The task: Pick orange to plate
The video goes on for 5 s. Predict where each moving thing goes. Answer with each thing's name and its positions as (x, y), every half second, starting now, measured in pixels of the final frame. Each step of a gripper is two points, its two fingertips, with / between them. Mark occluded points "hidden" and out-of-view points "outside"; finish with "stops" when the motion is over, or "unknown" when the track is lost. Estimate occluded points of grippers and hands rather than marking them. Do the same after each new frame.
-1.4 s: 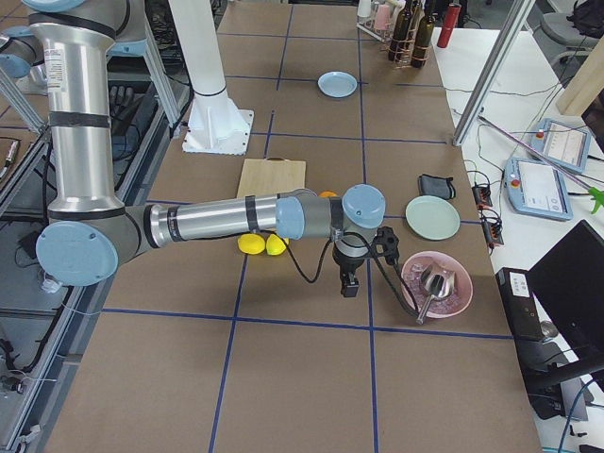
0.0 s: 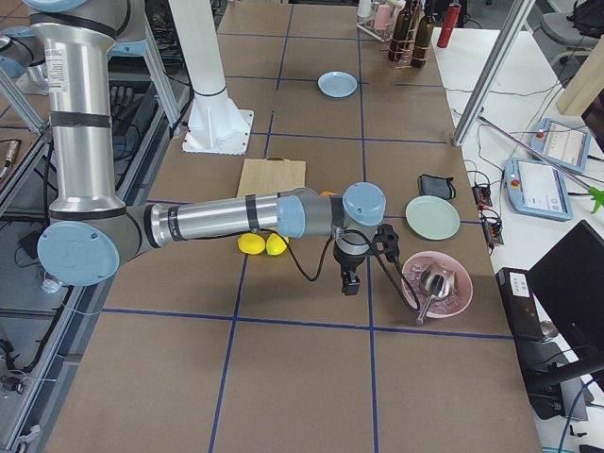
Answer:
light blue plate: (337, 84) (337, 84) (337, 84) (337, 84) (337, 84) (337, 84) (336, 85) (330, 98) (325, 115) (320, 129) (319, 134)
robot's left gripper: outside/(340, 3) (338, 32)/(335, 37) (334, 57)/(333, 63) (333, 67)/(333, 73) (335, 70)/(334, 76) (334, 74)/(333, 77) (334, 75)/(334, 75) (332, 87)/(332, 87) (321, 114)/(321, 114) (319, 120)/(319, 120) (322, 114)/(322, 116)
robot's right gripper: (340, 259)/(346, 289) (339, 256)/(346, 286) (340, 255)/(346, 285) (339, 254)/(346, 284) (339, 254)/(346, 284) (339, 254)/(345, 284) (339, 255)/(345, 285) (338, 254)/(345, 284) (338, 255)/(344, 285) (337, 253)/(344, 283) (338, 228)/(343, 255)

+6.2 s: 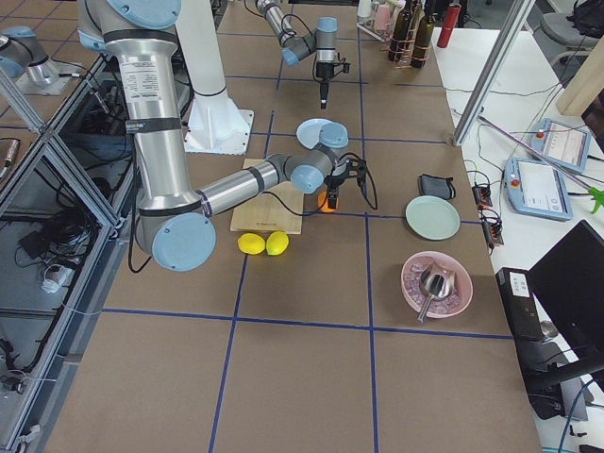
orange: (327, 201) (327, 201) (327, 201) (327, 201) (328, 190) (331, 155) (330, 134) (324, 132) stops
robot's left gripper: (324, 108)/(323, 110) (323, 106)/(322, 109) (323, 106)/(322, 109) (323, 106)/(323, 109) (324, 101)/(323, 103) (326, 79)/(325, 79) (329, 69)/(328, 70) stops
robot's right gripper: (334, 187)/(332, 208) (330, 189)/(329, 210) (329, 191)/(328, 210) (328, 193)/(328, 212) (330, 186)/(330, 201) (337, 144)/(334, 159) (332, 126)/(328, 140) (325, 127)/(321, 140) stops

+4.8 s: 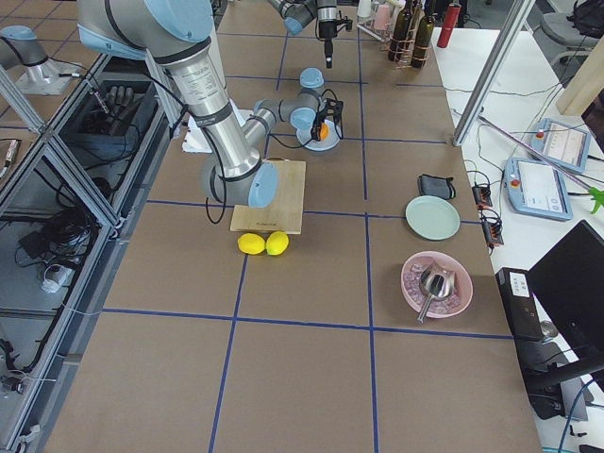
robot's left gripper: (329, 70)/(328, 70) (329, 70)/(328, 70) (329, 70)/(328, 70) (333, 68)/(332, 70) (353, 41)/(348, 47) outside/(359, 7) outside outside/(349, 1) outside/(343, 1) stops
robot's right gripper: (321, 127)/(318, 140) (322, 125)/(317, 141) (315, 115)/(310, 134) (317, 143)/(312, 163) (332, 205)/(333, 229) (344, 260)/(350, 290) (334, 276)/(344, 308) (333, 271)/(342, 303) (334, 269)/(342, 301) (336, 268)/(344, 301) (339, 263)/(346, 295)

